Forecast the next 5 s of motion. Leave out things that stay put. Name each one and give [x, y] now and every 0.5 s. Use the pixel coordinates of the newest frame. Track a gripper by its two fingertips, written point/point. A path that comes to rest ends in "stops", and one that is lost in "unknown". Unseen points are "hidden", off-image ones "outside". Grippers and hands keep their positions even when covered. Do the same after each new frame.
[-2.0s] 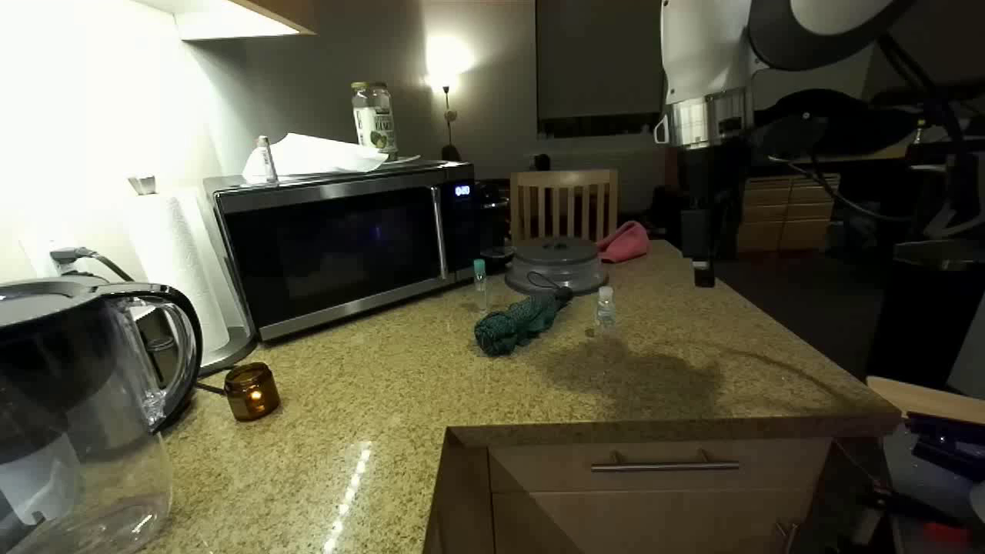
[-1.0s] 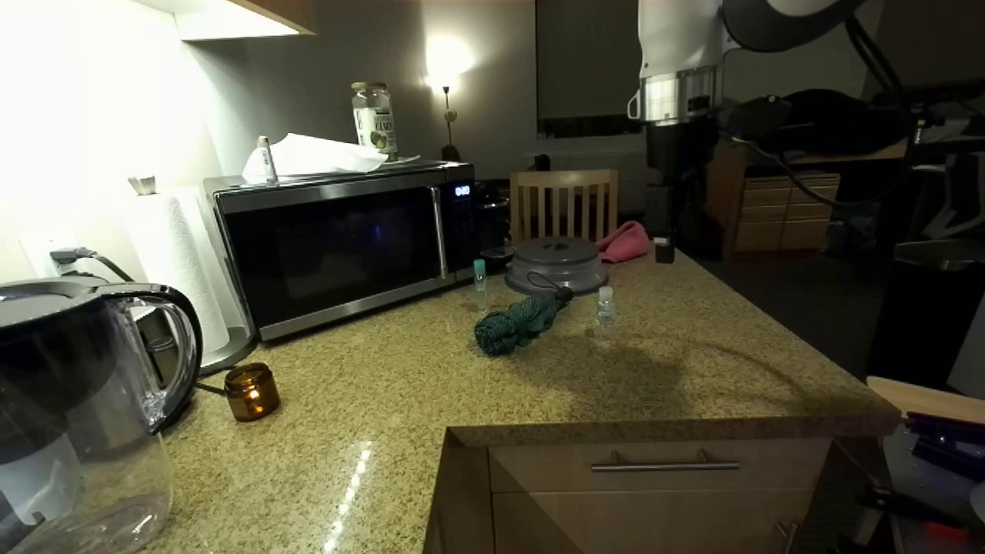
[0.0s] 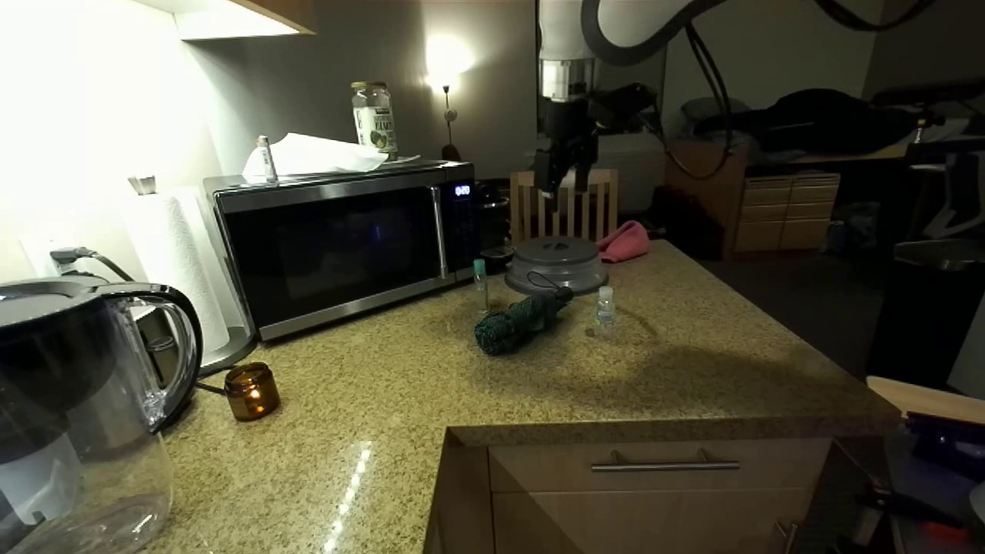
gripper: [582, 192]/[554, 210] [531, 194]/[503, 212] [502, 201]/[476, 219] [491, 211]/[465, 228] [485, 224]/[460, 242] [485, 228]/[460, 246] [484, 232]/[459, 249] [484, 230]/[458, 248] [480, 230]/[454, 247] [466, 230]/[440, 246] [460, 228]/[434, 244]

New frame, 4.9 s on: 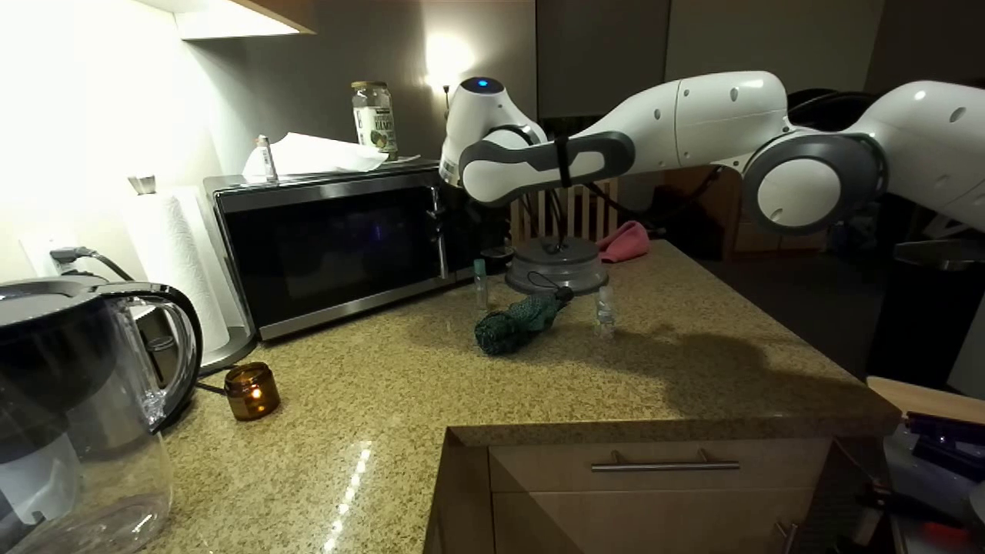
gripper: [461, 228]/[434, 245] [457, 225]/[430, 241] [454, 221]/[428, 237] [453, 221]/[429, 236] [445, 227]/[433, 234] [439, 230]/[433, 234] [440, 230]/[433, 234] [444, 232]/[438, 236] stops

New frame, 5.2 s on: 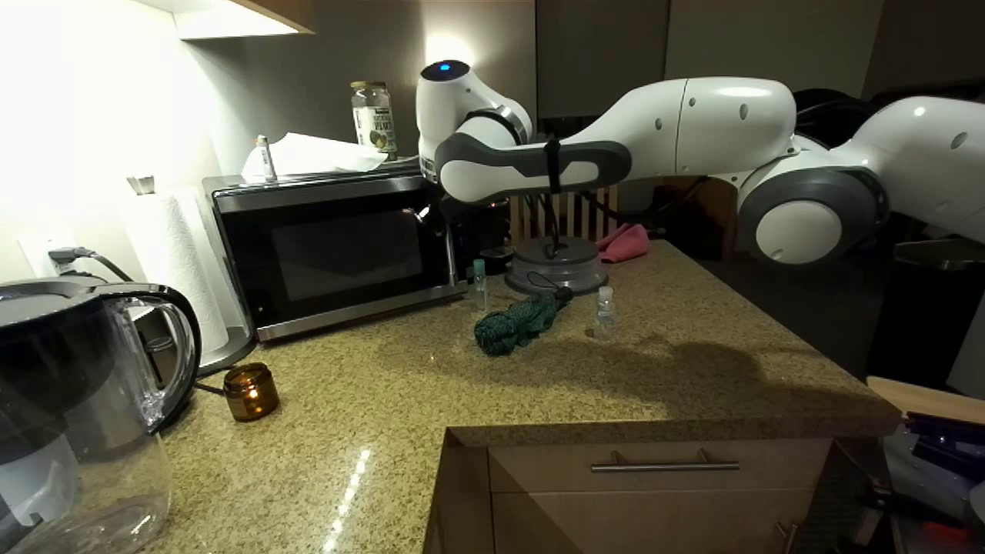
gripper: [450, 235]/[443, 239] [450, 236]/[443, 239] [450, 236]/[443, 239] [450, 236]/[443, 239] [459, 241]/[436, 255] [462, 240]/[429, 262] [462, 240]/[429, 262] [462, 240]/[429, 262] [463, 241]/[428, 264] [463, 245]/[438, 259] [463, 254]/[453, 259]

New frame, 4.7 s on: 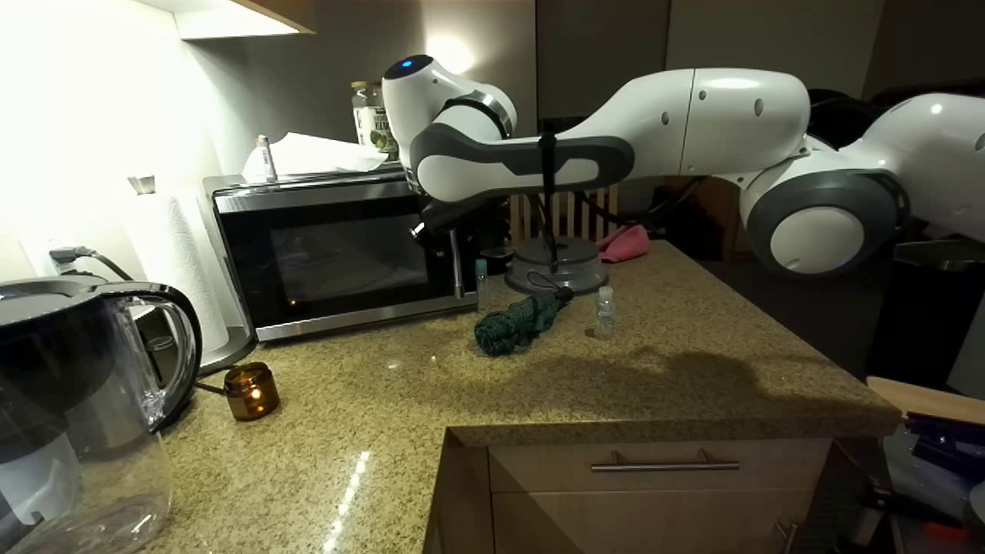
gripper: [463, 250]/[446, 259] [464, 255]/[453, 260] [465, 259]/[454, 263] [464, 266]/[453, 270] [462, 272]/[450, 277] [460, 276]/[447, 281] [465, 289]/[431, 306] [488, 280]/[442, 304] [493, 277]/[448, 301] [473, 275]/[427, 299] [463, 258]/[416, 284]

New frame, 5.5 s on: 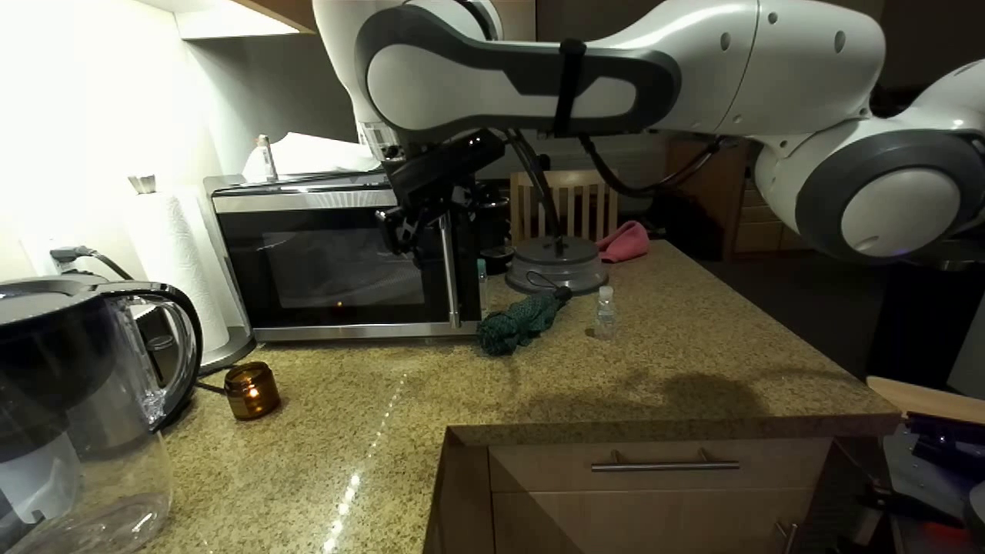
gripper: [468, 235]/[423, 263] [479, 219]/[434, 249] [482, 182]/[435, 209] [496, 157]/[450, 180] [503, 135]/[456, 155] [514, 119]/[467, 138] [523, 128]/[479, 152] [511, 144]/[469, 167] [496, 149]/[455, 172] [496, 151]/[454, 173] [510, 151]/[467, 173]

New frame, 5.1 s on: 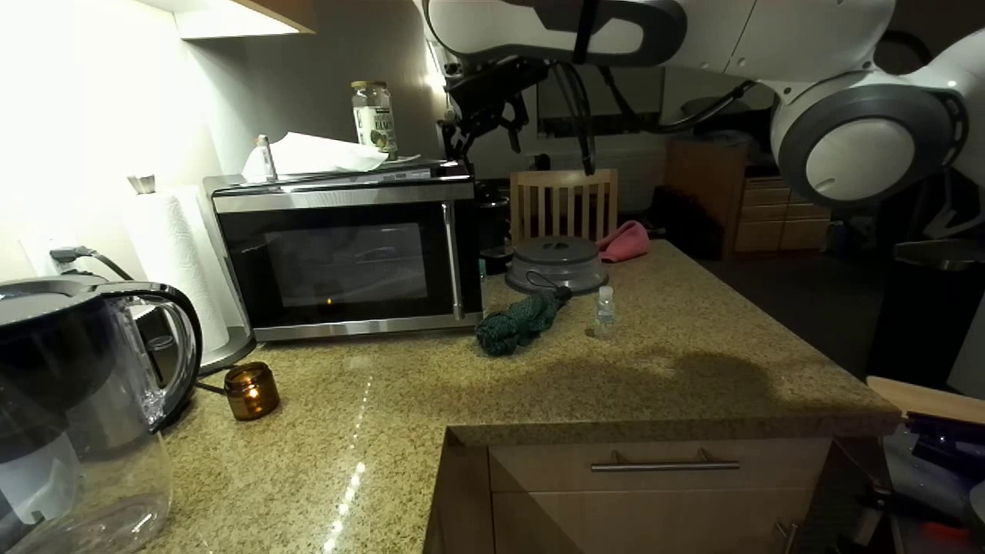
gripper: [515, 151]/[472, 172] [527, 160]/[486, 181] [527, 163]/[486, 183] [519, 158]/[478, 178] [513, 144]/[470, 166] [486, 122]/[438, 143] [475, 118]/[427, 135] [453, 118]/[405, 125] [461, 124]/[414, 128] [481, 139]/[437, 144] [487, 143]/[444, 149]

